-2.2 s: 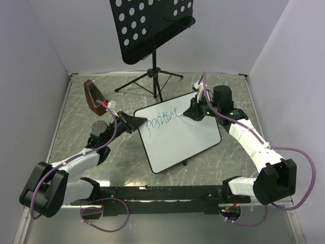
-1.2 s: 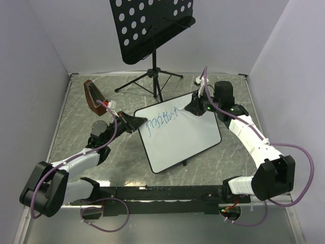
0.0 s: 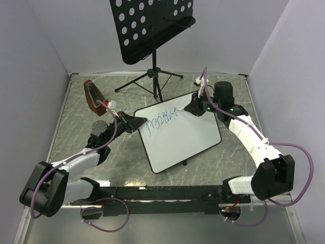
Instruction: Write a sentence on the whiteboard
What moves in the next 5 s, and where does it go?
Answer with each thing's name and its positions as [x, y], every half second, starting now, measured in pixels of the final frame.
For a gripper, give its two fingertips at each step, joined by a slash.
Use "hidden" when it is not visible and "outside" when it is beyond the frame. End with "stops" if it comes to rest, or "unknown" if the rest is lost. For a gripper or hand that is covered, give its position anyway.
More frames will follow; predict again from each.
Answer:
white marker pen: [184, 108] [185, 111] [186, 111] [186, 109] [187, 110] [186, 115] [185, 116] [186, 109] [196, 105] [197, 107] [198, 107]
robot's right gripper: [185, 108]/[186, 107] [185, 110]/[186, 109] [186, 112]/[187, 111] [187, 107]/[188, 106] [187, 109]/[188, 108] [188, 115]/[188, 115] [184, 118]/[184, 118] [186, 108]/[187, 107] [197, 103]/[198, 102] [199, 105]/[200, 105] [198, 106]/[199, 105]

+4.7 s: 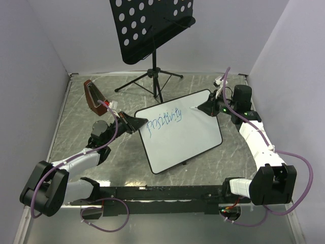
robot's right gripper: [198, 107]/[199, 106] [198, 105]/[198, 105] [198, 105]/[198, 105] [197, 105]/[198, 104] [194, 104]/[195, 103] [194, 105]/[195, 104] [195, 113]/[196, 112] [195, 113]/[196, 112] [195, 108]/[196, 107] stops

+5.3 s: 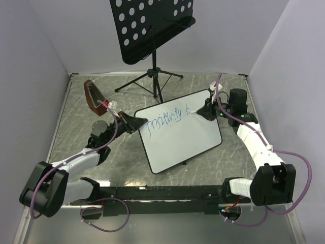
white marker pen: [197, 112] [196, 113] [195, 114] [196, 111] [197, 108] [197, 108] [197, 108] [198, 109] [198, 112] [199, 107] [202, 104]
robot's right gripper: [197, 111]/[198, 111] [196, 112]/[197, 112] [195, 113]/[196, 112] [196, 112]/[197, 112] [197, 108]/[198, 107] [198, 107]/[199, 106] [198, 107]/[199, 106] [198, 112]/[199, 111] [198, 111]/[199, 110] [200, 106]/[200, 105] [202, 103]/[203, 102]

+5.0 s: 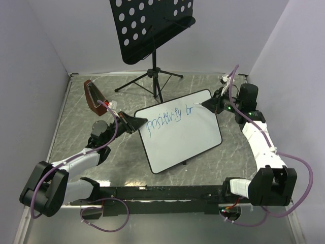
white marker pen: [202, 104] [204, 105] [205, 106] [205, 107] [204, 109] [204, 110] [203, 110] [202, 110] [202, 108] [200, 110] [201, 111]
robot's right gripper: [202, 103]/[203, 102] [204, 104]/[205, 103] [205, 105]/[206, 105] [205, 106]/[206, 106] [204, 109]/[205, 108] [204, 109]/[205, 108] [202, 110]/[203, 109] [202, 110]/[203, 109] [201, 107]/[202, 106] [200, 109]/[201, 109] [200, 111]/[201, 111]

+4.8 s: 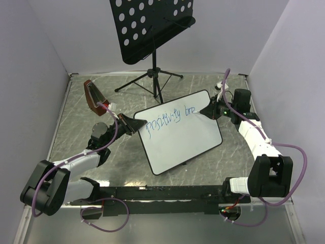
white marker pen: [200, 111] [201, 111] [204, 107] [204, 104] [203, 106] [204, 109] [206, 106] [207, 99] [208, 104] [208, 107] [207, 103]
robot's right gripper: [200, 111]/[201, 111] [201, 111]/[202, 110] [204, 107]/[205, 106] [205, 103]/[206, 103] [203, 106]/[203, 105] [204, 108]/[205, 108] [207, 105]/[208, 104] [208, 98]/[209, 97] [208, 101]/[208, 100] [208, 107]/[209, 107] [208, 103]/[209, 102]

